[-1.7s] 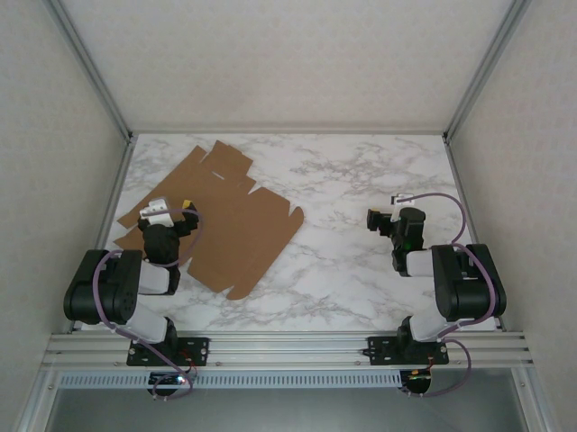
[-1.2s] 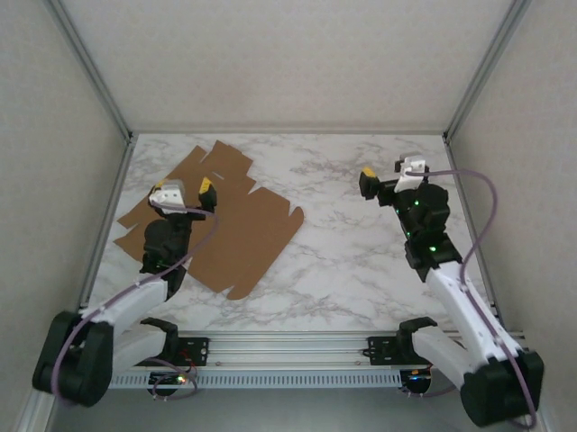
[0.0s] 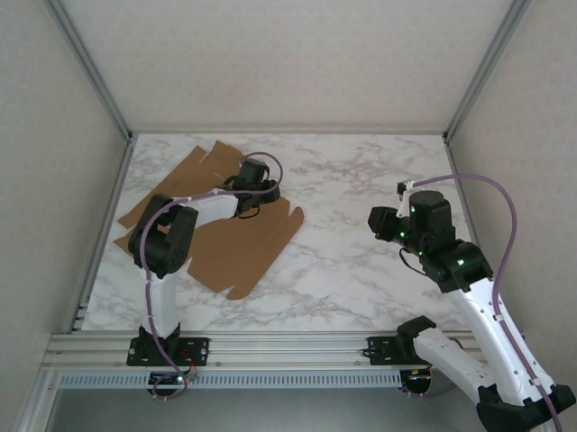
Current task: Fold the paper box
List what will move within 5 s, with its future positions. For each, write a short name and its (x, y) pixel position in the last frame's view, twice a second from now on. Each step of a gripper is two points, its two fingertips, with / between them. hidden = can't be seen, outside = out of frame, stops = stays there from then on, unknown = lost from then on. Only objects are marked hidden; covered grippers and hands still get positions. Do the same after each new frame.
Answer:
brown cardboard box: (215, 220) (229, 217) (258, 210) (259, 209) (259, 209) (264, 210) (270, 212) stops
robot's left gripper: (264, 192)/(275, 189) (289, 197)/(290, 197) (310, 223)/(310, 223) (270, 206)/(270, 206) (256, 222)/(257, 222) (262, 228)/(262, 228) (266, 230)/(266, 230) (264, 222)/(264, 222) (255, 240)/(255, 240) stops
robot's right gripper: (373, 212)/(378, 214) (374, 218)/(379, 220) (386, 213)/(390, 214) (334, 219)/(334, 219) (313, 229)/(313, 229) (322, 239)/(322, 239) (336, 173)/(350, 178) (329, 144)/(344, 147) (321, 147)/(335, 149) (320, 145)/(333, 147) (320, 149)/(331, 152)

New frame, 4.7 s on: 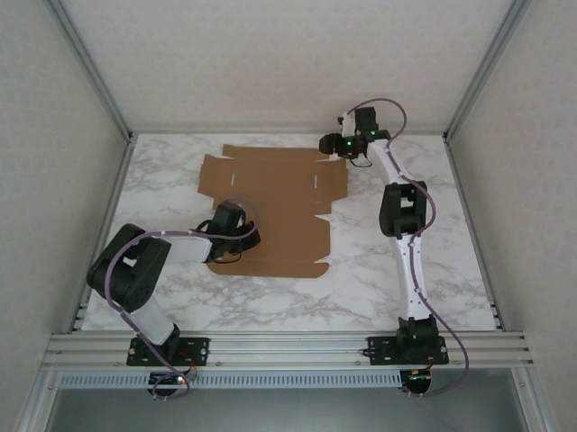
brown cardboard box: (272, 210) (269, 211) (267, 211) (267, 212) (267, 212) (267, 208) (270, 199) (267, 209) (264, 212) (259, 210) (254, 209)
robot's left gripper: (256, 237)/(256, 237) (254, 238)/(254, 238) (252, 240)/(253, 240) (253, 241)/(253, 240) (253, 241)/(254, 241) (247, 244)/(248, 244) (247, 179)/(259, 168) (256, 145)/(265, 124) (254, 160)/(262, 138) (248, 154)/(256, 132) (246, 157)/(254, 138)
robot's right gripper: (321, 148)/(334, 151) (319, 150)/(330, 153) (326, 146)/(333, 151) (324, 148)/(331, 153) (318, 152)/(322, 154) (319, 153)/(319, 153) (329, 136)/(329, 136) (323, 144)/(323, 144) (320, 149)/(320, 149) (317, 152)/(318, 151) (311, 152)/(312, 150)

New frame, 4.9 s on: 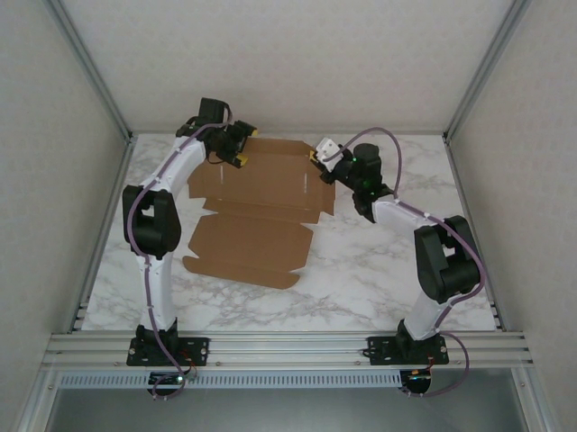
brown cardboard box: (255, 209) (252, 208) (249, 208) (245, 207) (244, 208) (244, 209) (246, 212) (245, 215) (243, 217) stops
robot's left gripper: (247, 157)/(255, 136) (247, 151)/(250, 145) (245, 150)/(245, 149) (237, 151)/(237, 151) (237, 164)/(237, 163) (235, 162)/(235, 162) (233, 167)/(233, 166) (233, 168)/(233, 168) (231, 174)/(231, 174) stops
robot's right gripper: (312, 152)/(313, 150) (311, 153)/(313, 150) (312, 154)/(323, 143) (321, 139)/(330, 138) (309, 158)/(319, 165) (305, 168)/(318, 177) (304, 158)/(318, 166) (300, 162)/(311, 171) (296, 159)/(307, 169) (288, 170)/(299, 179) (275, 166)/(283, 178)

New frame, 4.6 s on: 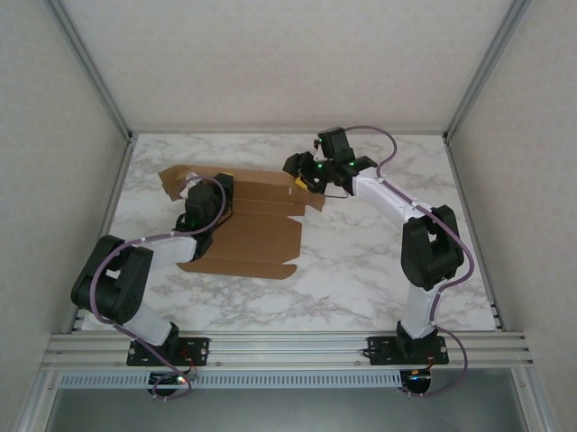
brown cardboard box: (241, 217) (240, 217) (240, 216) (239, 215) (239, 214) (238, 212) (237, 211) (236, 209) stops
robot's left gripper: (230, 175)/(230, 175) (229, 175)/(229, 175) (228, 175)/(228, 175) (227, 176)/(227, 176) (223, 174)/(223, 173) (222, 172)/(222, 172) (219, 170)/(219, 170) (219, 167)/(219, 167) stops
robot's right gripper: (285, 171)/(296, 181) (274, 165)/(281, 177) (270, 170)/(271, 175) (269, 168)/(273, 179) (276, 152)/(288, 164) (298, 183)/(306, 186) (292, 196)/(300, 198) (288, 190)/(300, 193) (282, 189)/(297, 192) (278, 187)/(292, 192) (271, 188)/(282, 192)

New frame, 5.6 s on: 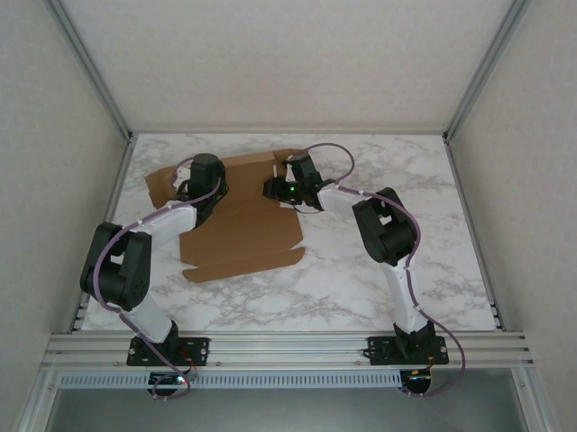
brown cardboard box: (233, 212) (234, 215) (235, 219) (235, 228) (236, 229) (238, 229) (241, 229) (240, 229) (239, 229) (240, 225) (242, 222)
robot's left gripper: (217, 166)/(217, 166) (218, 166)/(218, 166) (220, 170)/(220, 170) (221, 178)/(221, 177) (226, 178)/(226, 177) (229, 182)/(229, 182) (231, 182)/(231, 182) (235, 180)/(235, 179) stops
robot's right gripper: (264, 191)/(276, 194) (262, 194)/(275, 197) (268, 197)/(282, 199) (289, 184)/(303, 185) (319, 168)/(334, 170) (331, 178)/(345, 177) (326, 207)/(336, 202) (307, 212)/(316, 205) (295, 212)/(304, 203) (293, 209)/(303, 197) (289, 202)/(301, 191)

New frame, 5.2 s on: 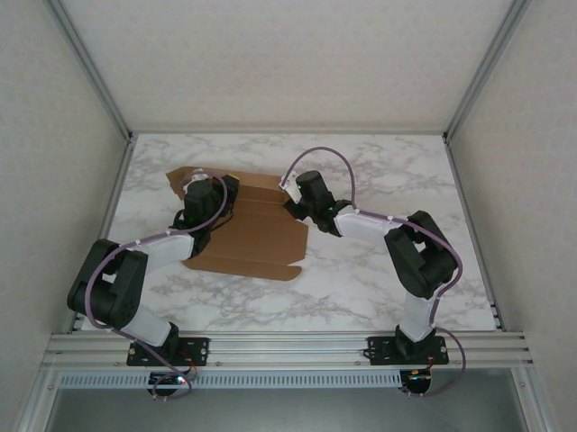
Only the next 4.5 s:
robot's right gripper: (291, 200)/(303, 189) (290, 191)/(303, 182) (286, 184)/(299, 176) (291, 177)/(299, 173) (295, 171)/(296, 171) (291, 177)/(301, 173) (296, 177)/(298, 177) (292, 183)/(307, 177) (290, 184)/(311, 175) (293, 155)/(314, 153)

